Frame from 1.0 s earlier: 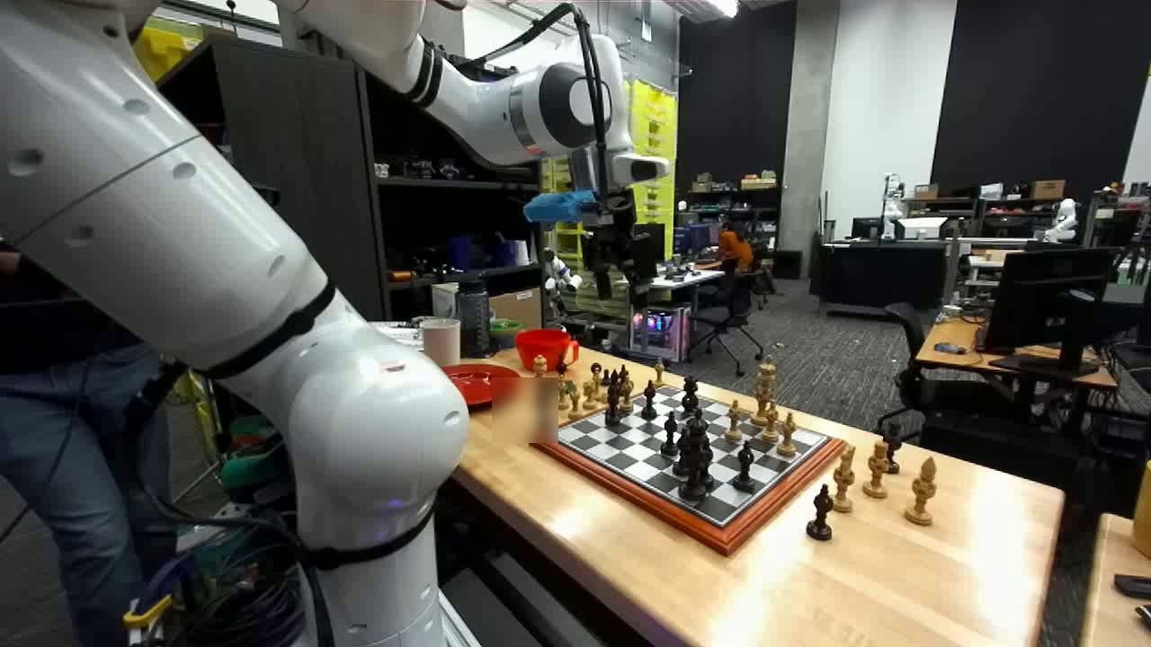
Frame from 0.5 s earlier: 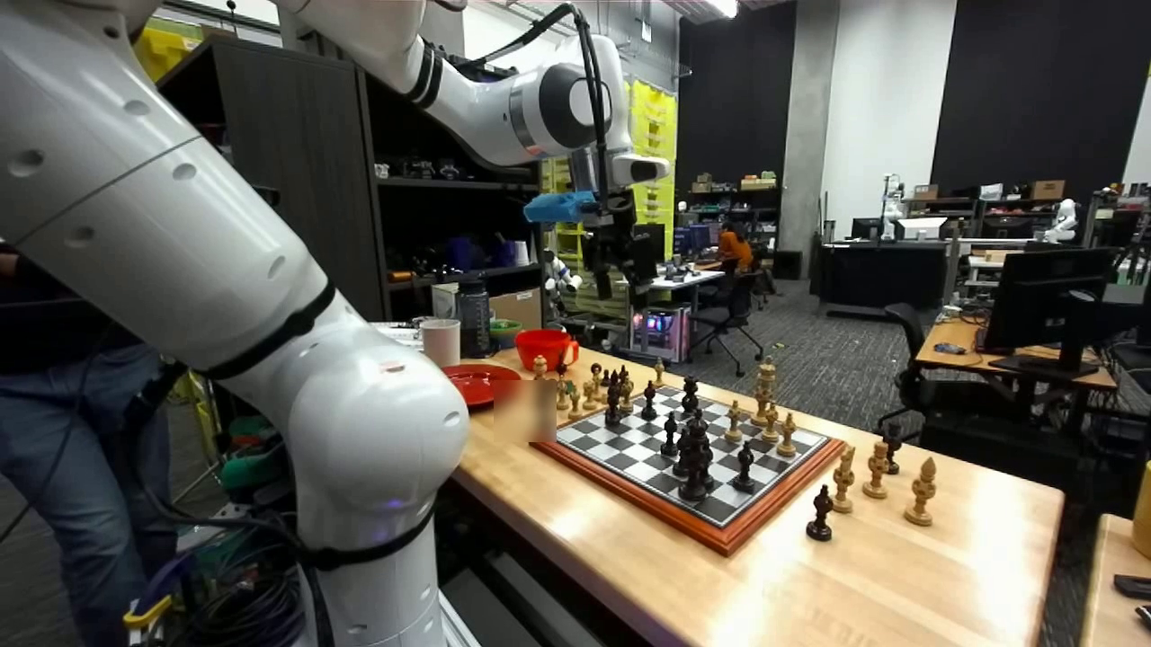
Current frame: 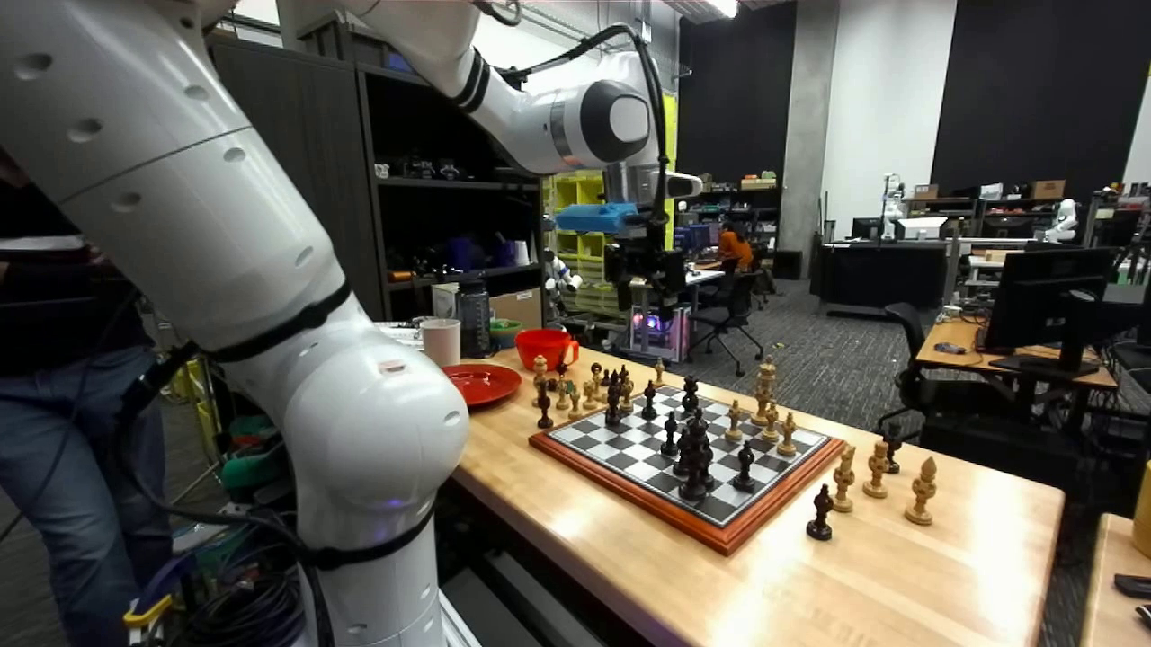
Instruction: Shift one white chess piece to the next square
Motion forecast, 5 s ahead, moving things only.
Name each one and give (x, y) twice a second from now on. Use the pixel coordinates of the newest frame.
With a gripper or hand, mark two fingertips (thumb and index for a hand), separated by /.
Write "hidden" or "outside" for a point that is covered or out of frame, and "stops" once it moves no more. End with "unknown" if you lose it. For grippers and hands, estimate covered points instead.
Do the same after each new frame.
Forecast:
human hand: outside (86, 229)/(99, 232) (87, 222)/(102, 226) (97, 221)/(112, 223) (76, 223)/(89, 225) (64, 224)/(76, 226) (90, 222)/(105, 225) (100, 223)/(116, 226) (79, 226)/(94, 229) stops
gripper: (665, 323)/(627, 313) (726, 351)/(683, 340) (749, 374)/(706, 362) (754, 394)/(711, 380) (751, 405)/(709, 390) (745, 414)/(707, 400) (732, 419)/(717, 413) (724, 416)/(723, 415) (735, 418)/(713, 410) (738, 415)/(702, 400) (734, 416)/(714, 408)

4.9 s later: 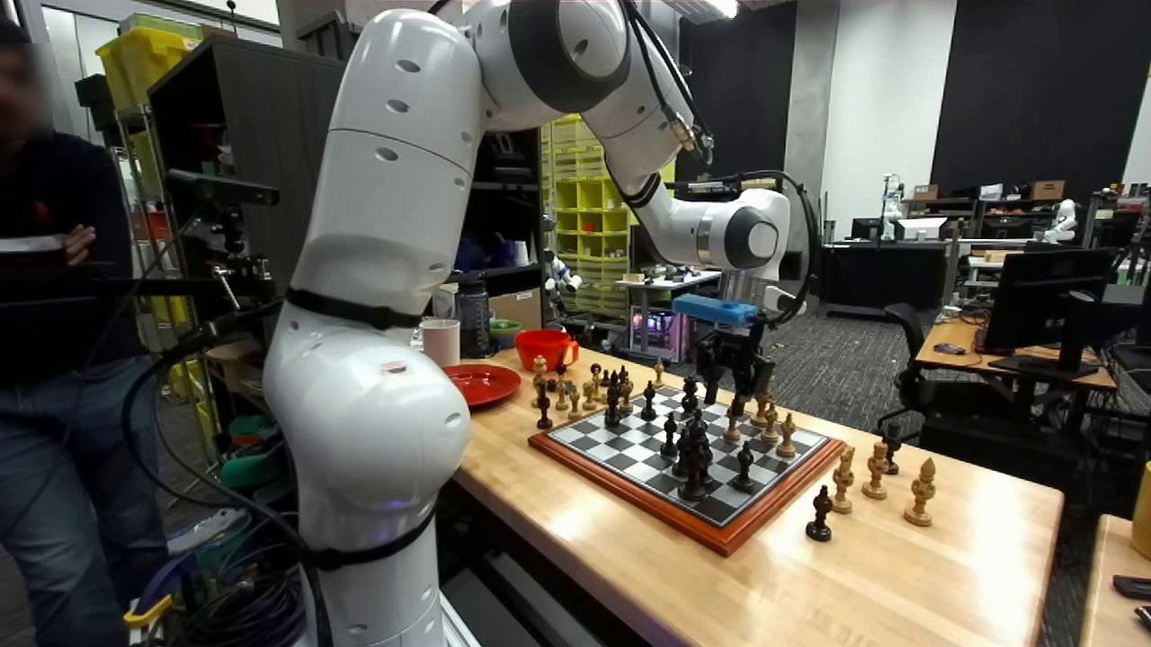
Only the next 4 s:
human hand: (79, 226)/(94, 230) (67, 221)/(82, 223) outside outside outside outside (24, 208)/(36, 211) (60, 208)/(75, 210) (68, 208)/(84, 210)
gripper: (735, 416)/(709, 405) (739, 419)/(728, 415) (741, 418)/(731, 414) (744, 418)/(734, 413) (735, 424)/(725, 419) (727, 423)/(717, 417) (726, 425)/(714, 419) (732, 391)/(700, 376) (712, 331)/(665, 318)

